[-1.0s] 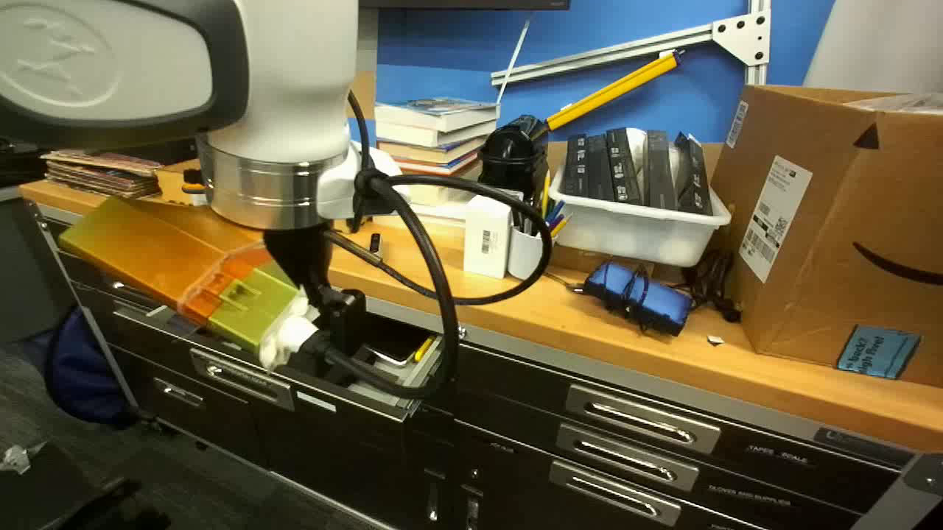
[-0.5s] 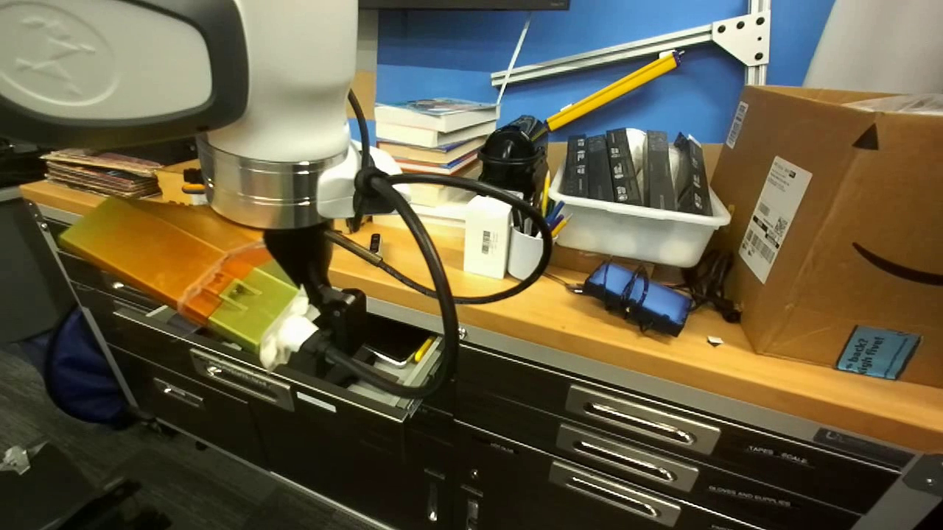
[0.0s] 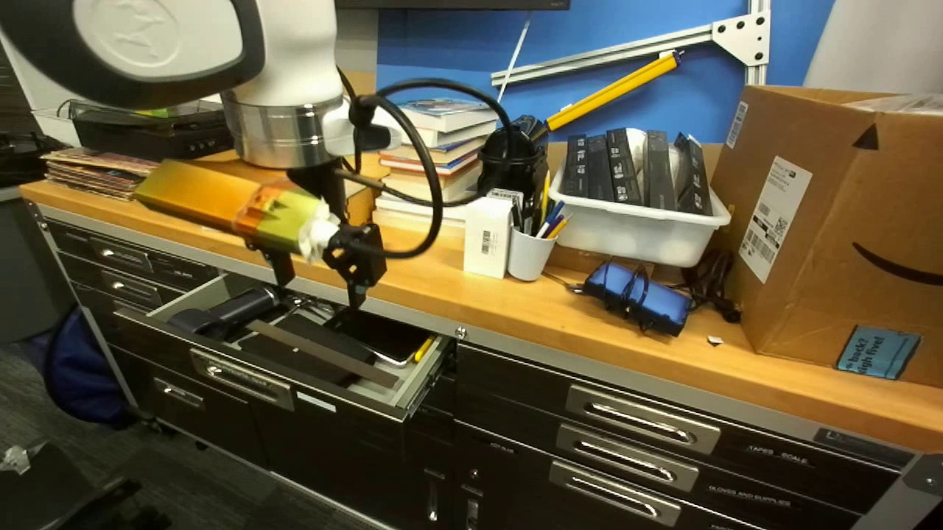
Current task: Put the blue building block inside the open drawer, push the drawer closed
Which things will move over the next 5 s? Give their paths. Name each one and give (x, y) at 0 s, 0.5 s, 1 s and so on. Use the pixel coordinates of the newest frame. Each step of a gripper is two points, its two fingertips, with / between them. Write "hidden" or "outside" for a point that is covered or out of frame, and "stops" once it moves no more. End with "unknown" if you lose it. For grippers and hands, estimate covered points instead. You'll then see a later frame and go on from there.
blue building block: hidden hidden (320, 241) (319, 241) (315, 243) (325, 259) (301, 317) (292, 348) (296, 349) (296, 349) hidden
black drawer with metal handle: (284, 356) (284, 356) (284, 356) (284, 356) (284, 356) (284, 356) (284, 356) (284, 356) (284, 356) (286, 356) (307, 351)
gripper: (356, 304)/(290, 284) (332, 255)/(277, 252) (325, 246)/(275, 246) (336, 237)/(291, 239) (326, 242)/(305, 243) (343, 255)/(325, 257) (318, 318)/(298, 317) (310, 346)/(289, 343) (324, 342)/(279, 334) (316, 384)/(262, 370) (327, 413)/(279, 395)

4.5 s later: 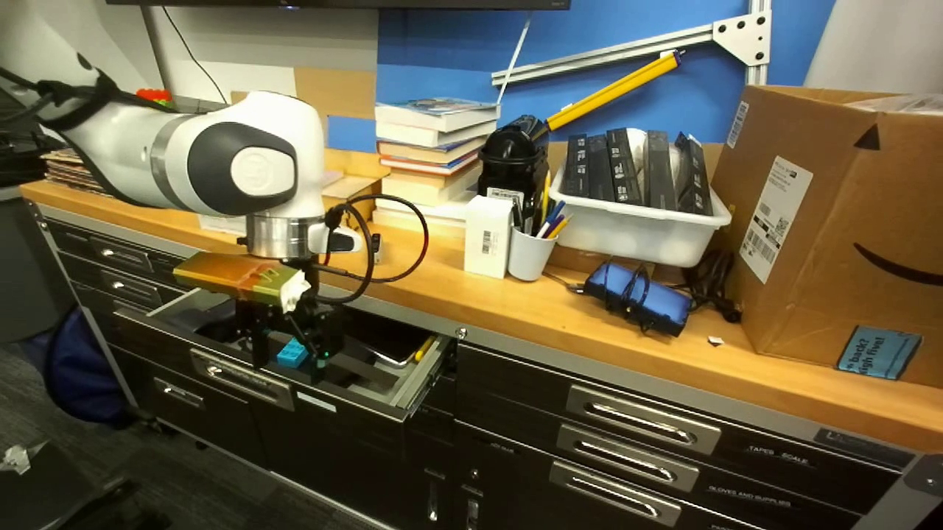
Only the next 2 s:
black drawer with metal handle: (284, 356) (306, 352) (327, 347) (339, 344) (340, 343)
gripper: (317, 381)/(264, 367) (326, 412)/(278, 394) (352, 380)/(314, 360) (370, 345)/(337, 327) (370, 345)/(338, 328)

